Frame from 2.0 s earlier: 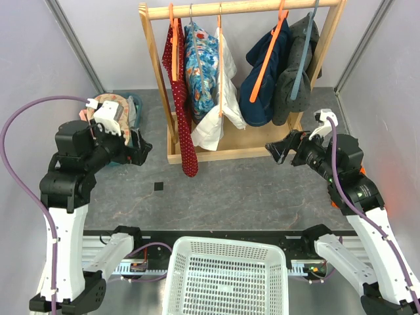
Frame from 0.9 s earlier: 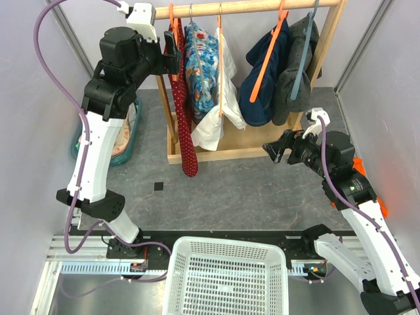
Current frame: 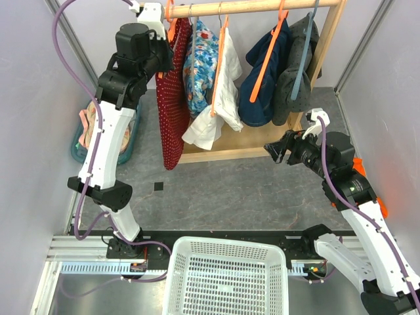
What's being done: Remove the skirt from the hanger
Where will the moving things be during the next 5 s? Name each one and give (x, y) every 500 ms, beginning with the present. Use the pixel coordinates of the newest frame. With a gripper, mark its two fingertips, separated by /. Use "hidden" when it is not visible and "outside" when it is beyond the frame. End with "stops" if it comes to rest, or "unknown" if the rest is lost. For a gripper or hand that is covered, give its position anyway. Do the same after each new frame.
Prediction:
red polka-dot skirt: (173, 97) (162, 102) (161, 131) (177, 168) (176, 158) (183, 162) (188, 180) (193, 170) (208, 166) (224, 165) (277, 152)
orange plastic hanger: (169, 41) (153, 52) (152, 101) (159, 133) (169, 127) (173, 137) (174, 152) (175, 150) (166, 129) (139, 82) (145, 67)
robot's left gripper: (170, 53)/(172, 53) (154, 68)/(156, 68) (128, 133)/(130, 135) (128, 162)/(130, 164) (140, 152)/(141, 155) (139, 157)/(140, 160) (139, 173)/(140, 176) (139, 171)/(140, 174) (139, 164)/(140, 167) (142, 121)/(143, 123) (160, 85)/(161, 85)
robot's right gripper: (266, 145)/(282, 142) (263, 146)/(281, 142) (249, 136)/(265, 129) (254, 132)/(263, 117) (229, 150)/(231, 134) (229, 149)/(241, 130) (250, 143)/(269, 122) (257, 138)/(257, 138) (317, 107)/(317, 107) (275, 113)/(275, 113) (273, 108)/(273, 108)

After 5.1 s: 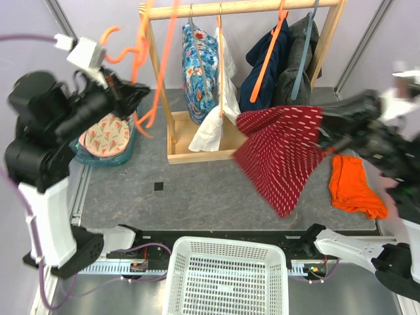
red polka-dot skirt: (282, 151) (292, 216) (281, 170) (282, 208) (283, 192) (282, 206) (284, 219) (280, 202) (278, 210) (282, 202) (279, 210)
orange plastic hanger: (146, 66) (137, 97) (154, 124) (155, 109) (159, 77) (161, 67) (163, 50) (165, 44) (169, 45) (170, 53) (159, 52)
grey hanger: (198, 54) (198, 54) (198, 54) (198, 54) (198, 54) (198, 54) (198, 54) (198, 54) (196, 53) (190, 50) (189, 50)
white skirt: (220, 98) (220, 98) (220, 98) (220, 98) (220, 98) (220, 98) (220, 98) (220, 98) (218, 97) (212, 94) (212, 94)
robot's left gripper: (148, 87)/(150, 87) (133, 125)/(135, 126) (150, 146)/(151, 146) (149, 124)/(151, 125) (156, 87)/(158, 87) (158, 82)/(159, 83) (160, 66)/(161, 67) (160, 55)/(162, 55) (165, 54)/(168, 55) (157, 62)/(182, 70) (133, 86)/(160, 101)
robot's right gripper: (286, 106)/(286, 106) (315, 113)/(315, 113) (273, 130)/(273, 130) (298, 133)/(298, 133) (284, 146)/(284, 146) (292, 161)/(292, 161) (284, 161)/(284, 161) (279, 162)/(279, 162) stops

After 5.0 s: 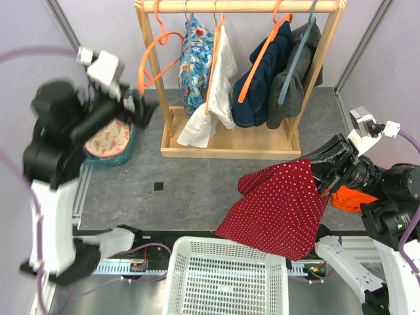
red polka-dot skirt: (279, 210) (281, 205) (281, 206) (285, 200) (283, 194) (284, 189) (271, 186) (249, 173) (225, 194) (223, 196) (222, 196)
orange plastic hanger: (159, 53) (165, 51) (167, 53) (167, 54) (165, 53) (160, 53) (164, 53) (166, 54) (169, 53) stops
white plastic basket: (226, 286) (226, 286) (226, 286) (225, 286) (217, 282) (227, 265) (238, 219) (239, 193) (237, 190) stops
robot's left gripper: (133, 86)/(160, 101) (170, 161)/(182, 180) (188, 195)/(188, 217) (189, 219)/(183, 241) (191, 230)/(183, 249) (195, 225)/(195, 228) (195, 183)/(196, 187) (197, 151)/(200, 164) (187, 144)/(192, 165) (179, 145)/(186, 167) (173, 120)/(190, 144)
robot's right gripper: (279, 163)/(279, 163) (284, 159)/(284, 159) (290, 156)/(290, 156) (287, 150)/(287, 150) (281, 142)/(281, 142) (283, 136)/(283, 136) (272, 126)/(272, 126) (237, 126)/(237, 126) (212, 160)/(217, 156) (236, 155)/(246, 152) (279, 166)/(293, 169)

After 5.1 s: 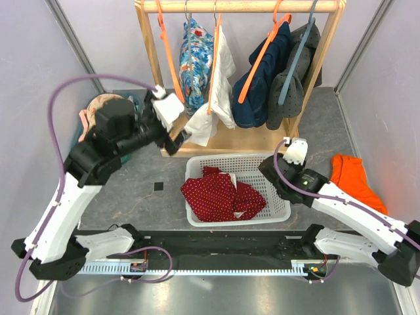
red polka-dot skirt: (222, 196) (213, 196) (204, 196) stops
orange plastic hanger: (170, 53) (168, 53) (168, 53) (167, 53) (166, 53) (167, 53) (165, 53) (165, 52) (162, 49) (160, 48) (164, 51)
white plastic basket: (237, 190) (228, 190) (219, 190) stops
blue floral skirt: (196, 66) (196, 66) (196, 66) (196, 66) (198, 62) (200, 60) (201, 59) (194, 62) (177, 75) (169, 97) (178, 127)
grey hanger: (190, 50) (190, 50) (190, 50) (190, 50) (192, 45) (194, 43) (194, 41) (186, 41) (167, 49) (156, 72) (168, 99)
robot's left gripper: (172, 109)/(191, 133) (180, 48)/(207, 66) (183, 41)/(204, 51) (175, 40)/(197, 49) (187, 47)/(187, 47) (185, 45)/(194, 48) (190, 48)/(190, 48) (183, 37)/(183, 37) (155, 60)/(155, 60) (136, 88)/(136, 88) (143, 109)/(143, 109)
robot's right gripper: (279, 171)/(292, 173) (272, 188)/(279, 190) (264, 188)/(272, 189) (269, 171)/(279, 172) (274, 154)/(284, 156) (271, 153)/(281, 154) (273, 151)/(283, 152) (272, 149)/(281, 151) (266, 149)/(276, 150) (229, 138)/(240, 134) (210, 133)/(214, 126)

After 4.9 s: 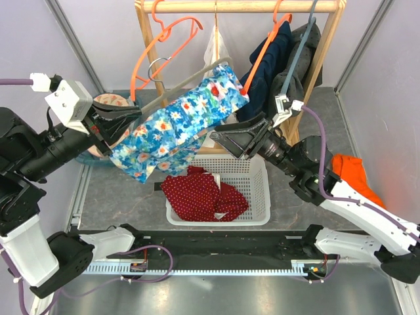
blue floral skirt: (178, 126) (175, 133) (192, 148) (250, 176) (287, 196) (225, 172) (219, 161) (258, 180) (232, 175) (221, 182) (222, 193)
grey hanger: (167, 98) (170, 109) (177, 133) (210, 199) (256, 252) stops
light orange hanger with metal hook: (217, 59) (217, 59) (214, 58) (212, 56) (212, 53) (211, 52) (212, 52) (212, 53) stops
robot's left gripper: (142, 108)/(142, 108) (143, 113)/(143, 113) (156, 114)/(156, 114) (149, 87)/(149, 87) (162, 112)/(162, 112) (163, 116)/(163, 116) (163, 116)/(163, 116) (165, 117)/(165, 117) (165, 118)/(165, 118) (161, 111)/(171, 120) (186, 77)/(197, 86)
robot's right gripper: (212, 133)/(216, 127) (197, 129)/(200, 124) (209, 119)/(209, 119) (270, 125)/(270, 125) (239, 111)/(239, 111) (221, 128)/(221, 128) (228, 138)/(228, 138) (242, 127)/(242, 127) (222, 126)/(222, 126) (218, 155)/(218, 155) (227, 191)/(227, 191)

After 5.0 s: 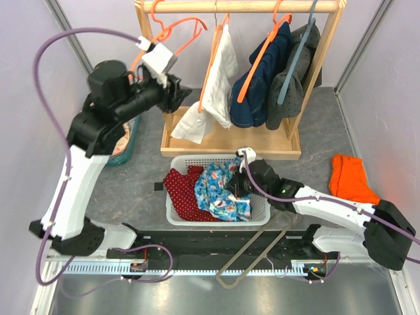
white skirt: (210, 90) (210, 90) (212, 88) (200, 84) (177, 96) (168, 103) (180, 103) (198, 101) (217, 100) (235, 142) (224, 154)
light orange hanger with metal hook: (213, 56) (213, 56) (217, 53) (204, 52) (181, 57) (175, 60) (178, 60) (180, 60) (183, 59) (183, 61) (186, 59)
robot's left gripper: (181, 80)/(192, 90) (204, 69)/(215, 76) (214, 70)/(215, 71) (207, 66)/(207, 66) (165, 65)/(165, 65) (165, 74)/(165, 74) (164, 75)/(164, 75) (169, 87)/(169, 87) (172, 71)/(172, 71) (178, 71)/(178, 71) (180, 61)/(180, 61)
robot's right gripper: (226, 187)/(226, 187) (224, 200)/(230, 199) (216, 177)/(234, 171) (227, 163)/(246, 154) (209, 150)/(224, 141) (181, 133)/(184, 131) (171, 128)/(169, 129) (177, 110)/(177, 110) (225, 109)/(225, 109) (251, 114)/(251, 114) (213, 119)/(213, 119)

